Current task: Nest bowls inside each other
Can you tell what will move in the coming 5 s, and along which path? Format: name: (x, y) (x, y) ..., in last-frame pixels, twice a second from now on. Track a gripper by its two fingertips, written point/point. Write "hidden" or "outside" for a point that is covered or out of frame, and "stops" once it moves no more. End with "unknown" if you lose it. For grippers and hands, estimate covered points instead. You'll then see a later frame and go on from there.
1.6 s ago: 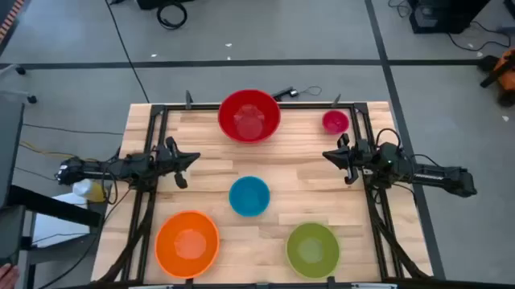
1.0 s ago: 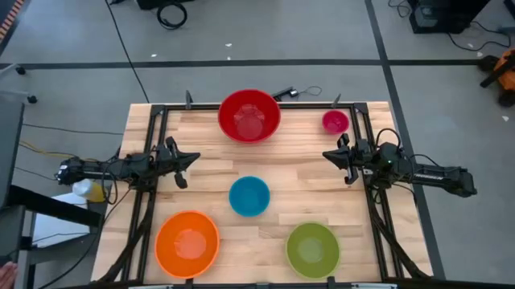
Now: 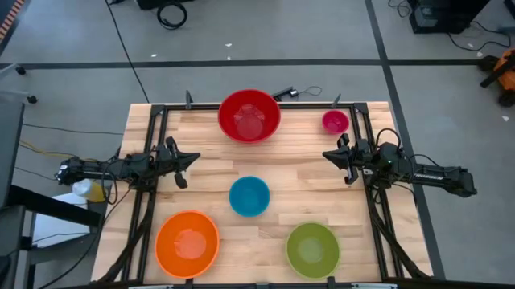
orange bowl: (187, 244) (187, 244) (187, 244) (187, 244) (187, 244) (187, 244) (187, 244) (191, 243) (201, 241) (208, 164) (247, 114)
robot's left gripper: (200, 155)/(200, 155) (200, 155)/(200, 155) (184, 133)/(184, 133) (188, 135)/(188, 135) (208, 178)/(208, 178) (195, 194)/(194, 196) (188, 200)/(186, 208) (188, 199)/(187, 206) (189, 198)/(188, 205) (186, 151)/(186, 159) (183, 132)/(187, 138)
robot's right gripper: (323, 154)/(323, 154) (323, 154)/(323, 154) (323, 152)/(323, 152) (334, 128)/(334, 128) (303, 169)/(303, 169) (240, 184)/(240, 183) (204, 208)/(208, 200) (205, 222)/(209, 212) (211, 216)/(212, 215) (229, 142)/(230, 141) (265, 101)/(266, 100)

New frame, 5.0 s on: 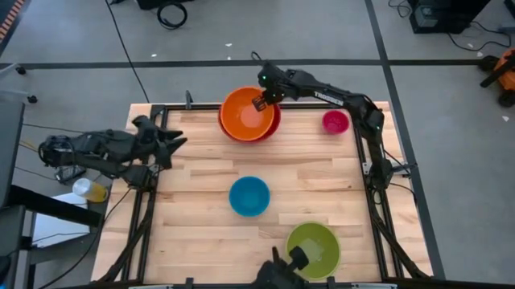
green bowl: (313, 250) (313, 250) (313, 250) (313, 250) (313, 250) (295, 227) (267, 155) (256, 117) (254, 117) stops
robot's left gripper: (183, 132)/(187, 138) (196, 145)/(201, 151) (206, 157)/(211, 163) (225, 176)/(227, 184) (230, 181)/(232, 189) (230, 183)/(231, 191) (229, 173)/(232, 180) (228, 163)/(232, 167) (227, 162)/(232, 166) (226, 163)/(231, 167) (228, 175)/(233, 180)
robot's right gripper: (265, 101)/(266, 100) (268, 105)/(273, 102) (284, 127)/(291, 120) (313, 201)/(316, 191) (315, 230)/(317, 220) (303, 218)/(304, 217) (285, 132)/(286, 132) (269, 111)/(270, 110) (263, 108)/(270, 106) (278, 99)/(287, 95) (272, 117)/(279, 113)

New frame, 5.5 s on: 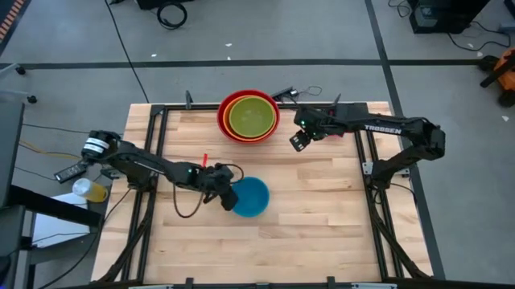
blue bowl: (249, 197) (243, 202) (253, 150) (252, 134) (251, 117) stops
small pink bowl: (336, 122) (336, 122) (336, 122) (336, 122) (336, 122) (336, 122) (331, 116) (290, 113) (256, 112) (253, 116) (249, 120)
robot's left gripper: (232, 186)/(237, 192) (239, 185)/(239, 185) (244, 135)/(245, 135) (245, 107)/(245, 107) (239, 104)/(245, 108) (233, 96)/(240, 101) (224, 133)/(231, 138) (217, 143)/(224, 149) (212, 144)/(219, 150) (207, 136)/(214, 141) (218, 128)/(220, 136)
robot's right gripper: (300, 138)/(308, 133) (307, 153)/(316, 147) (320, 148)/(328, 143) (329, 125)/(338, 121) (322, 122)/(330, 118) (321, 131)/(328, 127) (315, 123)/(316, 123) (265, 109)/(266, 109) (246, 124)/(247, 122) (250, 119)/(257, 113) (260, 131)/(262, 127)

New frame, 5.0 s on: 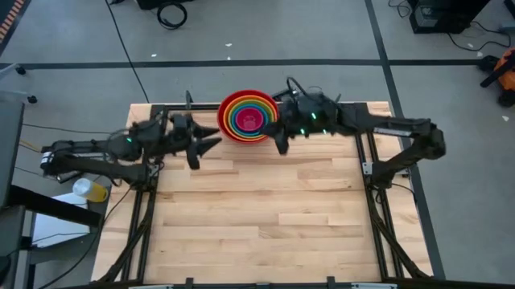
robot's left gripper: (218, 128)/(220, 136) (213, 155)/(213, 157) (196, 160)/(196, 160) (201, 164)/(201, 164) (204, 168)/(204, 168) (204, 168)/(204, 168) (201, 164)/(201, 164) (201, 169)/(201, 169) stops
robot's right gripper: (260, 131)/(262, 127) (285, 171)/(284, 170) (315, 158)/(315, 158) (313, 169)/(313, 169) stops

